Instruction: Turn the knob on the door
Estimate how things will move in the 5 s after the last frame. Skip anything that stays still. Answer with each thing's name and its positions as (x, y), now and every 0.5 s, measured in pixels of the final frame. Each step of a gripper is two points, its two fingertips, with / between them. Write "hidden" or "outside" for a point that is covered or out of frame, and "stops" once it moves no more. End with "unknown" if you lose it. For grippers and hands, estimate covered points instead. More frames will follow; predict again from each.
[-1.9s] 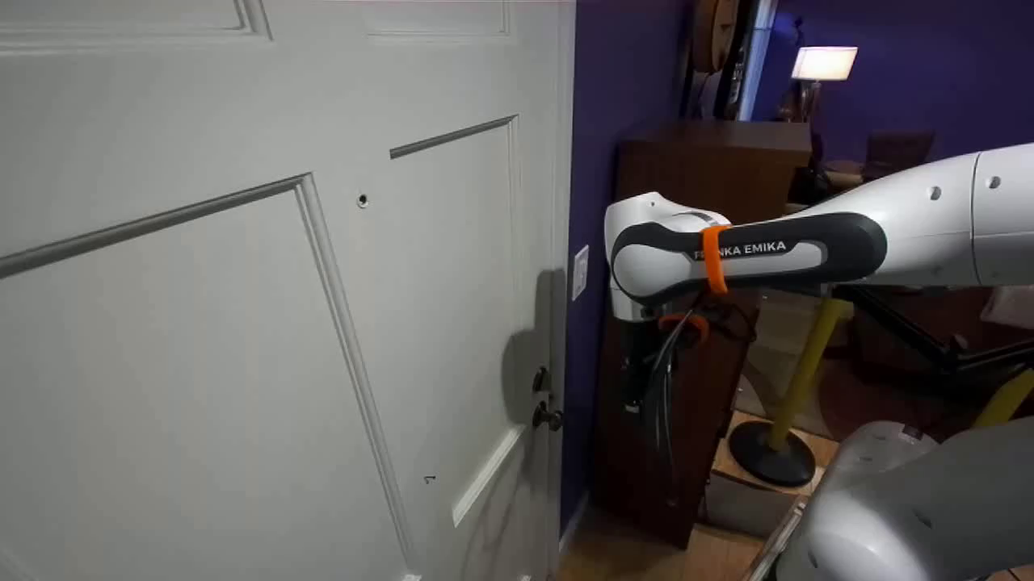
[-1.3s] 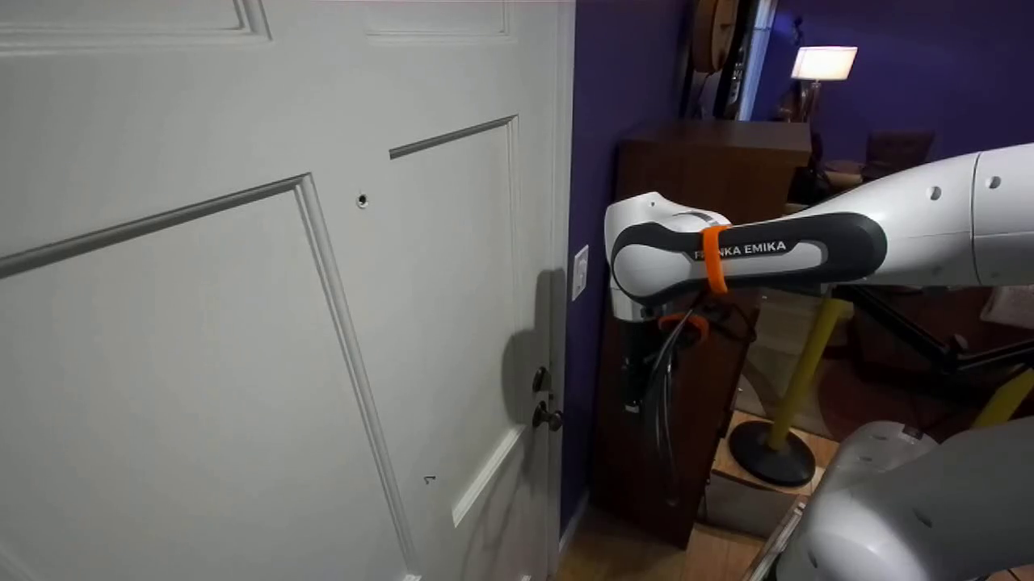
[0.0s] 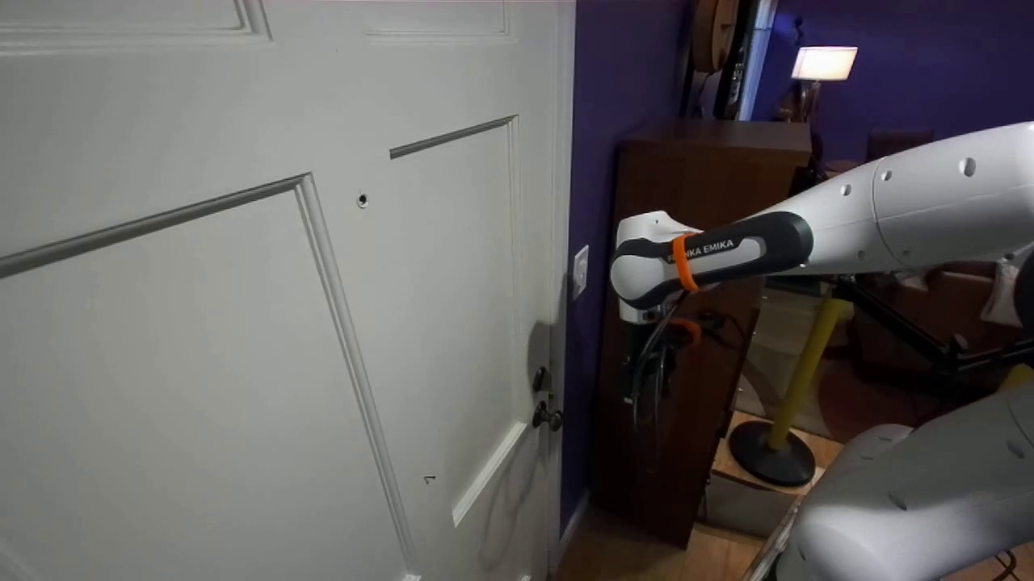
gripper: (662, 394)/(635, 412) (645, 397)/(622, 413) (640, 402)/(617, 417) (640, 401)/(617, 416) (626, 402)/(605, 421) (602, 406)/(584, 425) (581, 412)/(570, 424) (572, 416)/(562, 427) (567, 420)/(561, 427) stops

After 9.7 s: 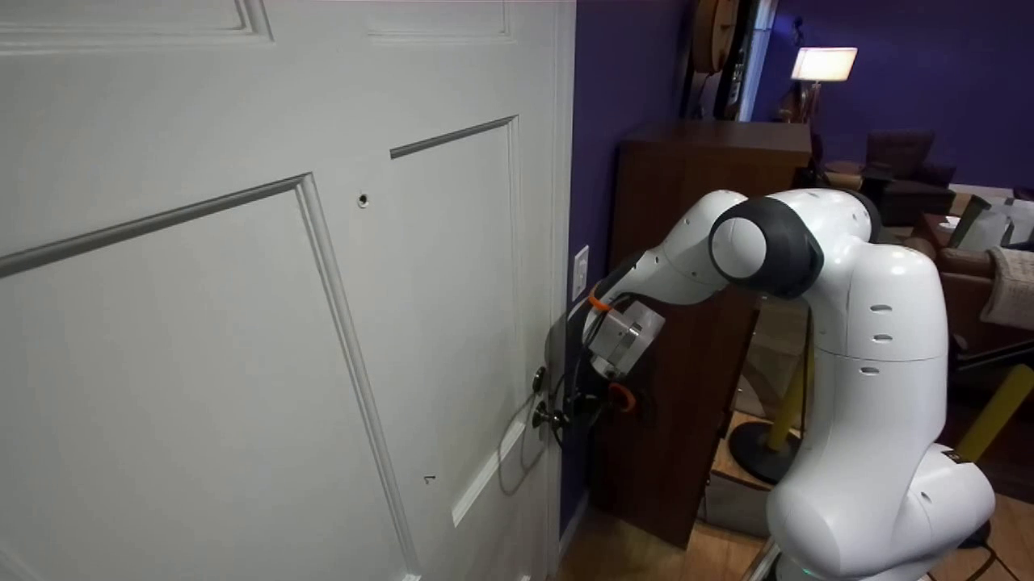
gripper: (564, 427)/(562, 427) (564, 427)/(562, 427) (564, 428)/(562, 427) (563, 427)/(562, 427) (570, 429)/(561, 425) (580, 428)/(559, 421) (582, 421)/(560, 419) (594, 408)/(570, 417) (608, 393)/(585, 409) (616, 377)/(593, 396) (620, 368)/(596, 388)

